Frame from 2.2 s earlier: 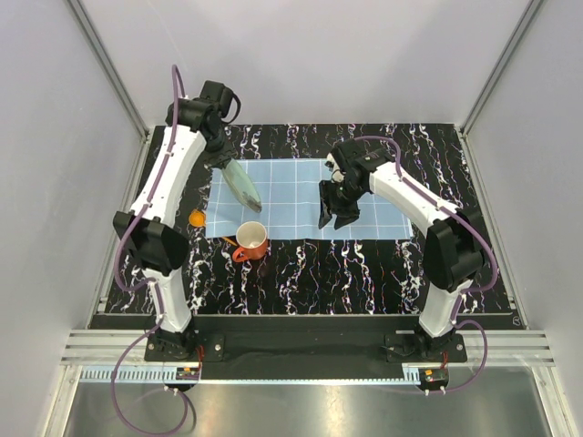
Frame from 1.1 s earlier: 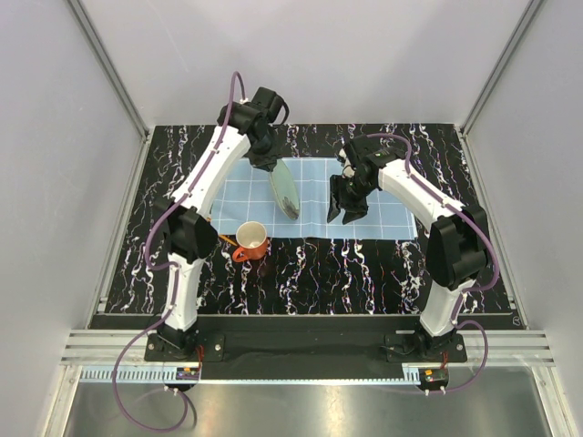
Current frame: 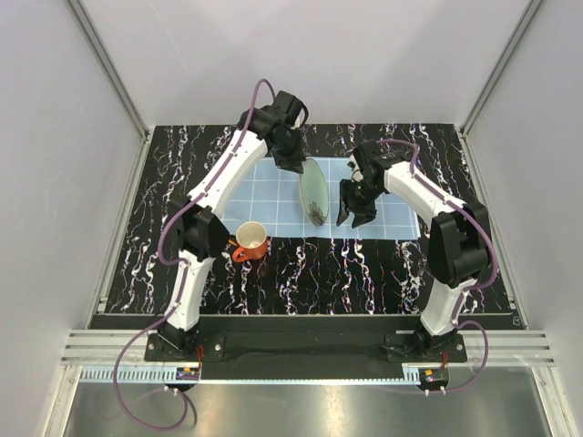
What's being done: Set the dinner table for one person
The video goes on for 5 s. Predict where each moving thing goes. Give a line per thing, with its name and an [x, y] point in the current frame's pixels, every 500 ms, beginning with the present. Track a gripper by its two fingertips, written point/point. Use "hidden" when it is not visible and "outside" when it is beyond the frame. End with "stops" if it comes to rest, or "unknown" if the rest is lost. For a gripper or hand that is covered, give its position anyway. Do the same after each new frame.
green plate with flower: [314, 192] [321, 189] [325, 190] [317, 191] [304, 201] stops
robot's left gripper: [302, 170]/[302, 170] [309, 166]/[309, 166] [316, 165]/[316, 165] [298, 168]/[298, 168] [283, 189]/[283, 189] [281, 190]/[281, 190] [227, 191]/[233, 189] [236, 198]/[242, 197] [242, 207]/[245, 207] [244, 214]/[244, 214] [239, 224]/[239, 224]
robot's right gripper: [339, 224]/[352, 226] [340, 225]/[353, 227] [345, 221]/[358, 223] [345, 223]/[358, 225] [345, 226]/[358, 228] [344, 225]/[358, 227] [336, 190]/[349, 192] [346, 190]/[359, 192] [359, 199]/[359, 199] [358, 206]/[358, 206] [357, 214]/[357, 214]

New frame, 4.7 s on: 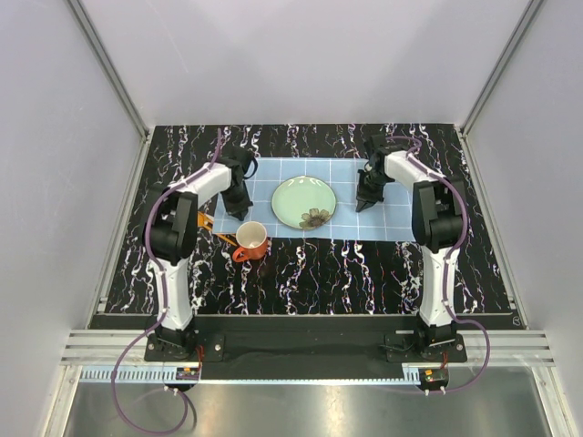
orange spoon: [215, 230] [213, 237] [212, 241] stops
orange fork: [220, 227] [218, 234] [217, 239] stops
robot's left gripper: [241, 219]/[241, 219] [238, 227]/[238, 227] [237, 232]/[237, 232] [234, 232]/[235, 232] [223, 216]/[231, 214] [212, 208]/[222, 204] [212, 212]/[222, 209] [213, 214]/[223, 211] [215, 216]/[225, 213] [216, 217]/[226, 215] [219, 218]/[229, 215]
robot's right gripper: [358, 211]/[358, 211] [357, 216]/[357, 216] [357, 222]/[357, 222] [355, 229]/[355, 229] [350, 190]/[354, 191] [330, 206]/[337, 209] [330, 211]/[336, 214] [330, 213]/[330, 213] [330, 205]/[330, 205] [338, 199]/[338, 199] [343, 203]/[343, 203]

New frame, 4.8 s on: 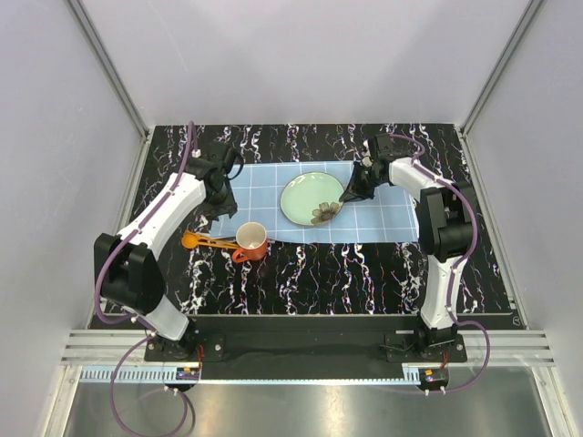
orange mug: [251, 241] [251, 241] [251, 241] [251, 241] [251, 241] [251, 241] [251, 241] [251, 241] [252, 241] [252, 228] [298, 174]
robot's left gripper: [219, 218]/[229, 215] [220, 218]/[230, 215] [221, 218]/[231, 216] [216, 213]/[226, 209] [210, 244]/[220, 240] [196, 254]/[208, 247] [194, 258]/[206, 252] stops
robot's right gripper: [343, 200]/[343, 200] [342, 208]/[345, 209] [345, 209]/[357, 213] [342, 208]/[354, 213] [288, 198]/[300, 201] [268, 233]/[282, 234] [261, 238]/[275, 238] [259, 235]/[272, 234] [268, 236]/[268, 236] [269, 229]/[269, 229] [309, 177]/[309, 177]

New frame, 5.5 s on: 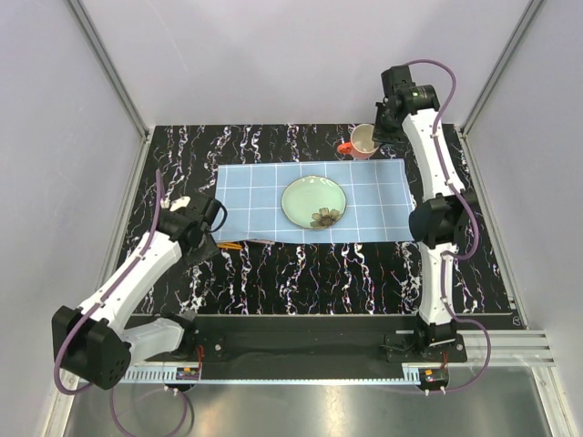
orange mug: [362, 142] [361, 147] [364, 159] [375, 159] [376, 162] [372, 163] [369, 165] stops
robot's right gripper: [377, 146]/[377, 146] [376, 152]/[376, 152] [380, 163]/[380, 163] [390, 162]/[390, 162] [391, 165]/[391, 165] [387, 166]/[387, 166] [383, 167]/[385, 168] [380, 155]/[387, 157] [342, 163]/[351, 164] [344, 153]/[352, 155] [327, 152]/[335, 155]

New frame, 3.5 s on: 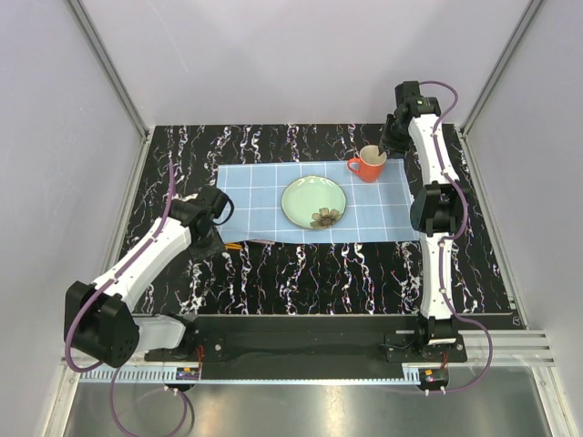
robot's right gripper: [380, 155]/[387, 157] [342, 163]/[351, 164] [344, 153]/[352, 155] [327, 152]/[335, 155] [335, 164]/[346, 166] [359, 156]/[371, 158] [382, 156]/[394, 158] [385, 164]/[385, 164] [383, 164]/[383, 164] [376, 169]/[376, 169] [381, 168]/[381, 168]

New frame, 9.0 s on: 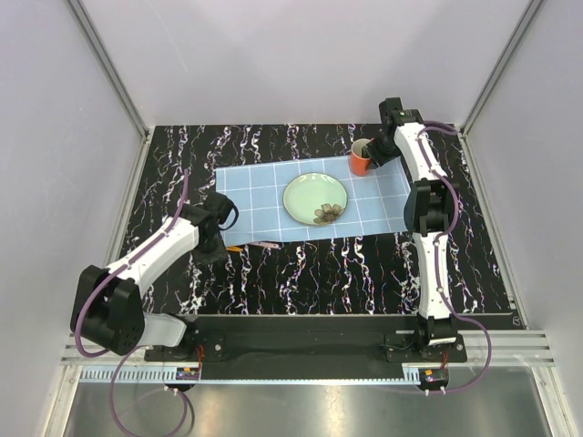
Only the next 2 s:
robot's right gripper: [363, 163]/[367, 169] [361, 163]/[370, 174] [361, 149]/[371, 161] [364, 139]/[375, 151] [392, 148]/[405, 158]

